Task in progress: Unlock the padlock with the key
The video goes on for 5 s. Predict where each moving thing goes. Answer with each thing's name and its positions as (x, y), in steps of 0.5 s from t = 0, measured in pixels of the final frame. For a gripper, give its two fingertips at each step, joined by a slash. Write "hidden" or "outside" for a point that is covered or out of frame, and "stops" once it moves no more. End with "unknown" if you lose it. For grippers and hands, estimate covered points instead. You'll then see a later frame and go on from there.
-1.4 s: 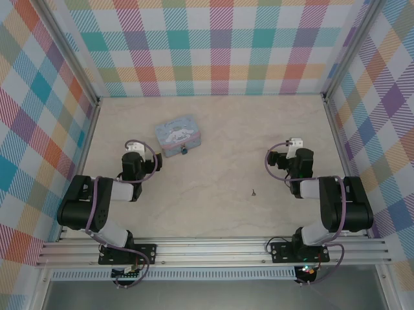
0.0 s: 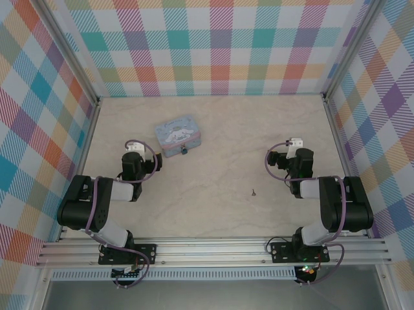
small metal key: (254, 192) hidden hidden hidden hidden hidden hidden hidden hidden (233, 156) (230, 158)
robot's left gripper: (134, 155)/(155, 154) (130, 138)/(152, 135) (175, 152)/(194, 151) (191, 159)/(209, 157) (191, 156)/(209, 155) (189, 155)/(207, 153) (189, 154)/(207, 153) (188, 154)/(206, 152) (196, 147)/(211, 145) (223, 149)/(228, 149) (229, 151)/(231, 151)
robot's right gripper: (272, 150)/(293, 150) (273, 140)/(295, 140) (250, 171)/(265, 174) (248, 191)/(259, 193) (252, 193)/(259, 194) (251, 195)/(256, 196) (253, 195)/(254, 195) (252, 192)/(252, 192) (243, 169)/(243, 169) (233, 160)/(233, 160) (230, 162)/(230, 162)

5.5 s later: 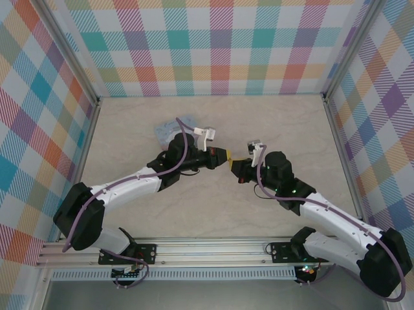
small metal key: (230, 158) (225, 157) (226, 158) (227, 157) (227, 156) (228, 156) (228, 156) (228, 156) (231, 160) (235, 165) (239, 170)
robot's left gripper: (230, 154)/(230, 154) (225, 151)/(226, 151) (227, 151)/(227, 151) (228, 150)/(228, 150) (228, 149)/(228, 149) (229, 148)/(229, 148) (229, 149)/(230, 149) (229, 148)/(230, 149) (203, 136)/(221, 143) (176, 132)/(197, 131) (191, 126)/(212, 128)
robot's right gripper: (230, 162)/(231, 162) (233, 161)/(241, 155) (228, 161)/(231, 152) (226, 161)/(228, 155) (226, 160)/(227, 157) (226, 158)/(227, 157) (226, 157)/(227, 156) (227, 157)/(227, 157) (231, 163)/(231, 162) (237, 172)/(238, 172) (240, 174)/(240, 174)

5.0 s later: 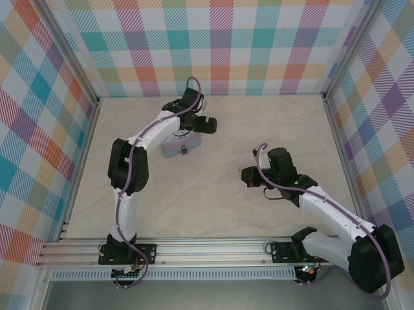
small metal key: (239, 170) (243, 170) (250, 168) (261, 165) (267, 164) (264, 164) (255, 161) (237, 159) (220, 158) (212, 157) (211, 155)
light blue cartoon tin box: (178, 136) (180, 138) (188, 145) (198, 157) (205, 165) (202, 165) (202, 165) (202, 165) (202, 164) (203, 163) (204, 161)
small blue padlock: (184, 150) (183, 153) (182, 160) (190, 172) (200, 182) (197, 182) (193, 182) hidden hidden hidden hidden
robot's left gripper: (192, 126)/(212, 128) (195, 132)/(215, 136) (196, 150)/(217, 154) (205, 164)/(226, 168) (220, 169)/(241, 173) (214, 173)/(235, 177) (200, 160)/(221, 162) (179, 177)/(197, 172) (187, 178)/(202, 176) (191, 178)/(204, 177) (194, 176)/(206, 176)
robot's right gripper: (240, 174)/(240, 174) (242, 174)/(242, 174) (252, 171)/(252, 171) (263, 169)/(263, 169) (267, 169)/(268, 169) (266, 169)/(266, 169) (255, 166)/(255, 166) (229, 168)/(229, 168) (216, 160)/(217, 160) (212, 160)/(213, 160) (212, 160)/(212, 160)

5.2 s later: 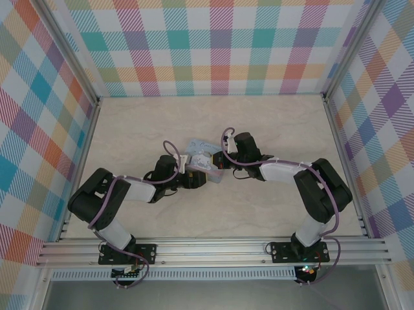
small metal key: (211, 155) (211, 155) (211, 154) (211, 154) (212, 153) (215, 160) (221, 181) (221, 181) (219, 178) stops
light blue cartoon tin box: (204, 161) (205, 160) (206, 159) (207, 157) (207, 157) (209, 156) (212, 155) stops
robot's left gripper: (197, 177)/(207, 177) (199, 176)/(208, 177) (200, 176)/(207, 176) (201, 175)/(207, 174) (201, 174)/(206, 174) (202, 176)/(207, 175) (208, 173)/(211, 172) stops
robot's right gripper: (212, 159)/(212, 159) (212, 159)/(212, 159) (212, 158)/(212, 158) (212, 158)/(212, 158) (212, 158)/(212, 158) (221, 164)/(221, 164) (221, 186)/(222, 186) (222, 184)/(223, 184) (221, 180)/(221, 180) stops

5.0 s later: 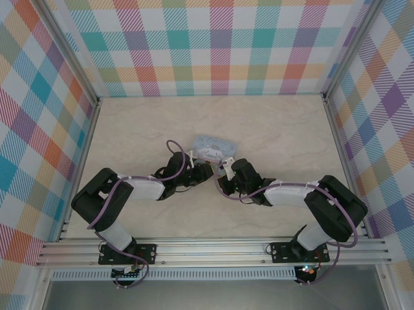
small metal key: (217, 176) (217, 174) (217, 172) (218, 170) (219, 169) (217, 168) (216, 167) (219, 168) (220, 171) (219, 174) (219, 175)
robot's left gripper: (210, 173)/(214, 172) (210, 173)/(213, 171) (210, 170)/(213, 168) (211, 169)/(214, 167) (211, 169)/(214, 167) (211, 168)/(214, 166) (211, 168)/(214, 166) (215, 169)/(218, 167) (215, 173)/(222, 168) (201, 169)/(210, 162) (203, 173)/(207, 166)
robot's right gripper: (219, 179)/(219, 179) (218, 178)/(218, 177) (217, 175)/(217, 175) (217, 174)/(217, 173) (217, 173)/(217, 173) (216, 172)/(216, 172) (215, 171)/(216, 171) (219, 172)/(220, 172) (220, 174)/(220, 174) (219, 177)/(219, 177) (218, 178)/(219, 178)

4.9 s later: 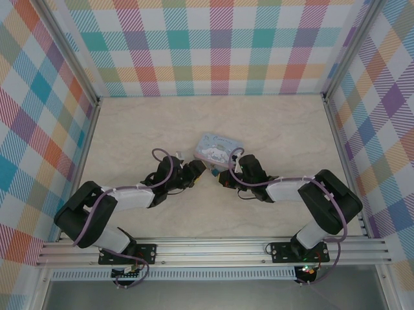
robot's left gripper: (201, 174)/(206, 167) (209, 178)/(212, 172) (216, 176)/(218, 170) (217, 175)/(218, 171) (216, 174)/(217, 170) stops
robot's right gripper: (218, 178)/(218, 178) (218, 178)/(218, 178) (218, 178)/(218, 178) (218, 178)/(218, 178) (218, 178)/(218, 178) (217, 176)/(221, 177) (222, 175)/(231, 171) (225, 184)/(230, 172) (222, 182)/(224, 174) (219, 179)/(221, 174) (217, 177)/(218, 175)

